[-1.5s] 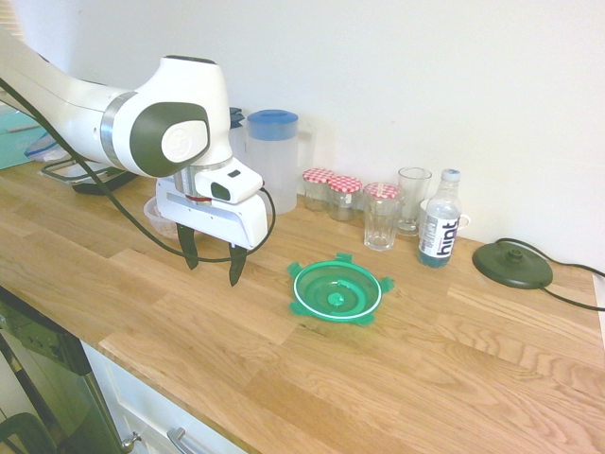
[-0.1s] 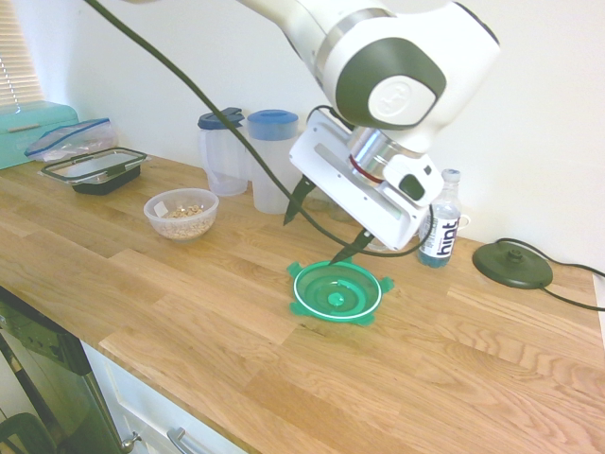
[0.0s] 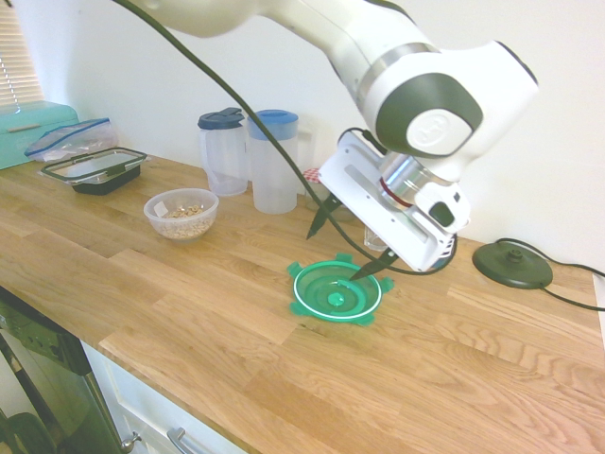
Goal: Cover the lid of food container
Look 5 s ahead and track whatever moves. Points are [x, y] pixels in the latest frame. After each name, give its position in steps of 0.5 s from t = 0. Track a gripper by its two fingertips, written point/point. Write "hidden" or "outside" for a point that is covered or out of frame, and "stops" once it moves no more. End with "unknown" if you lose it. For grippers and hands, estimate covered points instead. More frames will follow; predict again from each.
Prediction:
green plastic lid: [337, 290] [337, 290] [337, 290] [337, 290] [337, 290] [333, 288] [325, 284] [318, 275] [312, 244] [305, 213] [284, 192]
gripper: [347, 274]/[311, 238] [385, 303]/[353, 265] [385, 317]/[355, 279] [373, 313]/[346, 275] [368, 316]/[341, 277] [368, 312]/[343, 280] [358, 307]/[342, 287] [353, 302]/[343, 290] [367, 286]/[367, 286] [369, 209]/[369, 209] [297, 166]/[297, 166]

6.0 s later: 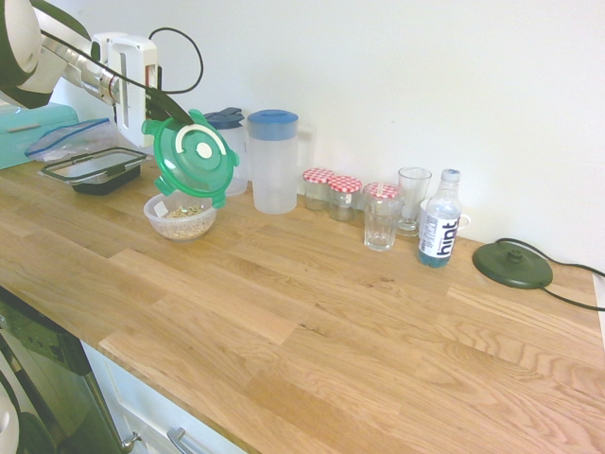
green plastic lid: [194, 158] [187, 161] [174, 168] [181, 169] [183, 174] [185, 179] [182, 183] [179, 187] [176, 193] [176, 199] [176, 200]
gripper: [189, 122]/[189, 122] [180, 129]/[180, 129] [165, 137]/[165, 137] [172, 137]/[172, 137] [172, 144]/[172, 145] [173, 150]/[173, 150] [172, 155]/[172, 155] [168, 158]/[168, 158] [163, 170]/[164, 175] [153, 171]/[149, 188] [129, 169]/[110, 190]

